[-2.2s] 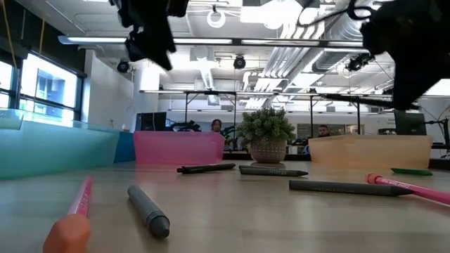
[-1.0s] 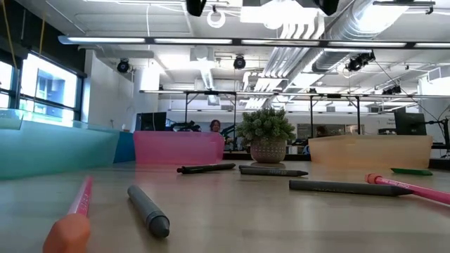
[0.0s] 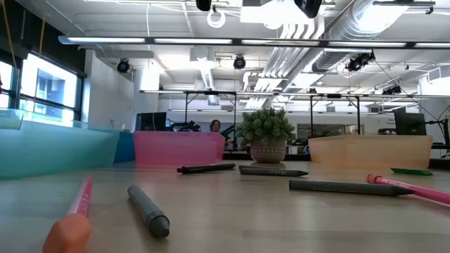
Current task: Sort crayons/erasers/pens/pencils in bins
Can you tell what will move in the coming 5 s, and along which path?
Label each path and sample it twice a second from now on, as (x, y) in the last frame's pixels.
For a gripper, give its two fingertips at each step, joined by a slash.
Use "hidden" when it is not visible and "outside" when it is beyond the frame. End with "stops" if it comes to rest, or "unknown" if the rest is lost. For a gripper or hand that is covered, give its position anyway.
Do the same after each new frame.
black pen: hidden hidden (219, 32) (144, 52) (65, 80) hidden hidden hidden hidden hidden hidden
robot's left gripper: outside outside (234, 7)/(234, 4) (163, 39)/(165, 37) (94, 69)/(95, 68) (50, 109)/(51, 109) (34, 119)/(39, 120) (27, 117)/(39, 117) (78, 79)/(86, 75) (95, 56)/(100, 49) (83, 40)/(86, 31)
robot's right gripper: outside outside outside/(275, 12) (282, 9)/(282, 24) (283, 21)/(284, 34) (288, 28)/(290, 42) (308, 48)/(313, 60) (321, 67)/(331, 79) (316, 43)/(326, 61) outside/(301, 18) (295, 43)/(315, 62)

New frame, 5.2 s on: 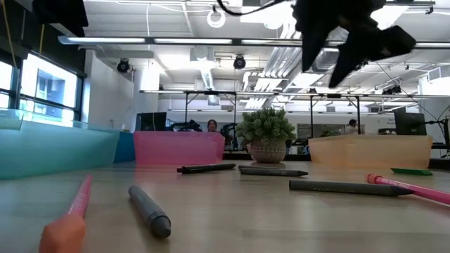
pink pencil: (413, 190) (413, 190) (413, 190) (415, 188) (418, 186) (406, 151) (377, 103) (366, 75) (365, 74) (357, 90) (363, 116)
robot's left gripper: (83, 38)/(86, 30) (84, 38)/(86, 30) (84, 38)/(86, 30) (85, 38)/(86, 30) (85, 38)/(86, 30) (84, 38)/(85, 30) (84, 38)/(85, 30) (85, 39)/(85, 31) (84, 38)/(87, 30) (86, 37)/(90, 28) (94, 34)/(98, 26)
robot's right gripper: (308, 75)/(332, 89) (335, 126)/(363, 132) (354, 168)/(385, 169) (370, 185)/(384, 185) (383, 184)/(386, 184) (348, 142)/(351, 143) (328, 82)/(330, 83) (332, 56)/(333, 56) (338, 54)/(339, 54) (326, 80)/(326, 80) (328, 115)/(328, 115)

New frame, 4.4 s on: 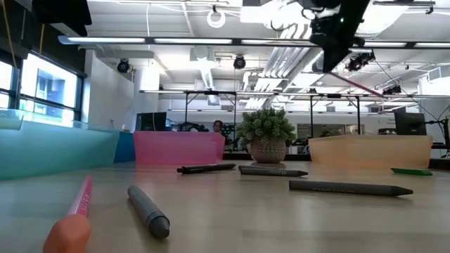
pink pencil: (356, 84) (362, 112) (364, 128) hidden hidden hidden hidden hidden hidden hidden hidden
robot's left gripper: (86, 37)/(90, 28) (91, 36)/(95, 27) (96, 36)/(100, 27) (97, 42)/(103, 35) (111, 49)/(119, 41) (113, 57)/(120, 49) (88, 61)/(95, 51) (26, 52)/(31, 38) outside outside outside
robot's right gripper: (326, 73)/(326, 73) (327, 109)/(328, 109) (330, 131)/(331, 131) (327, 143)/(327, 143) (328, 144)/(330, 144) (327, 144)/(331, 144) (327, 129)/(332, 129) (321, 92)/(327, 93) (322, 82)/(329, 83) (316, 77)/(322, 79) (314, 75)/(320, 78)

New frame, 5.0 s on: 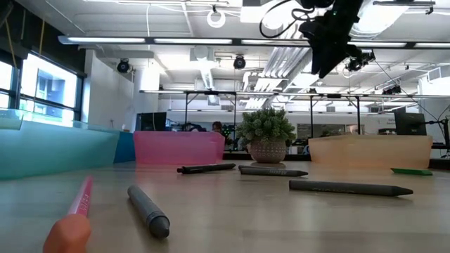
yellow eraser: hidden hidden hidden hidden hidden hidden hidden (61, 19) (154, 45) (176, 75) (178, 102)
robot's left gripper: outside outside outside outside outside outside outside (83, 20)/(83, 19) (162, 57)/(162, 57) (177, 72)/(177, 72) (178, 105)/(178, 105)
robot's right gripper: (314, 75)/(320, 78) (313, 74)/(319, 77) (314, 74)/(320, 77) (314, 74)/(320, 77) (317, 75)/(323, 78) (318, 76)/(325, 78) (319, 76)/(325, 78) (319, 77)/(325, 78) (313, 75)/(319, 76) (303, 71)/(309, 73) (301, 69)/(307, 72)

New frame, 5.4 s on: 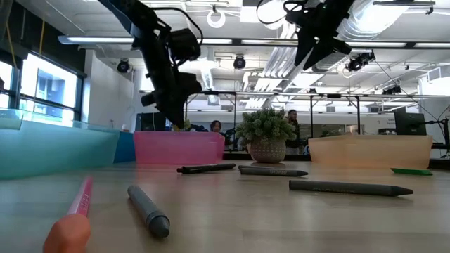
yellow eraser: (181, 126) (178, 131) (181, 112) (188, 97) (195, 83) hidden hidden hidden hidden hidden hidden
robot's left gripper: (179, 125)/(180, 125) (177, 130)/(184, 130) (180, 111)/(183, 111) (189, 83)/(191, 84) (193, 81)/(194, 82) (196, 77)/(197, 80) (178, 83)/(178, 85) (148, 73)/(150, 71) (129, 90)/(129, 87) stops
robot's right gripper: (296, 66)/(303, 69) (287, 62)/(295, 67) (242, 60)/(250, 66) (208, 66)/(214, 73) (205, 74)/(211, 81) (202, 73)/(208, 80) (208, 77)/(215, 84) (216, 82)/(223, 88) (245, 95)/(250, 100) (279, 101)/(280, 105) (289, 146)/(288, 146)

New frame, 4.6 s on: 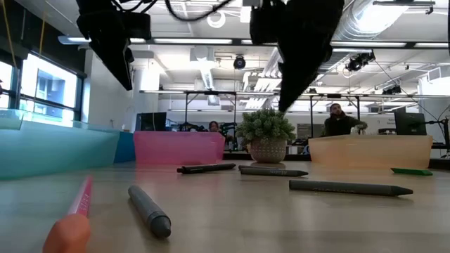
gray crayon: (274, 172) (274, 172) (274, 172) (274, 172) (273, 172) (257, 145) (209, 72) (183, 32) (178, 15) (176, 6) (176, 7)
robot's left gripper: (131, 90)/(129, 87) (132, 90)/(130, 86) (132, 90)/(130, 86) (132, 90)/(130, 86) (124, 92)/(120, 89) (124, 78)/(119, 73) (141, 61)/(135, 50) (159, 38)/(153, 21) (171, 12)/outside (183, 8)/outside (181, 1)/outside
robot's right gripper: (282, 109)/(282, 112) (290, 153)/(289, 152) (297, 180)/(295, 177) (297, 184)/(297, 184) (297, 179)/(297, 179) (281, 149)/(281, 149) (222, 81)/(222, 81) (191, 43)/(191, 43) (178, 16)/(178, 16) stops

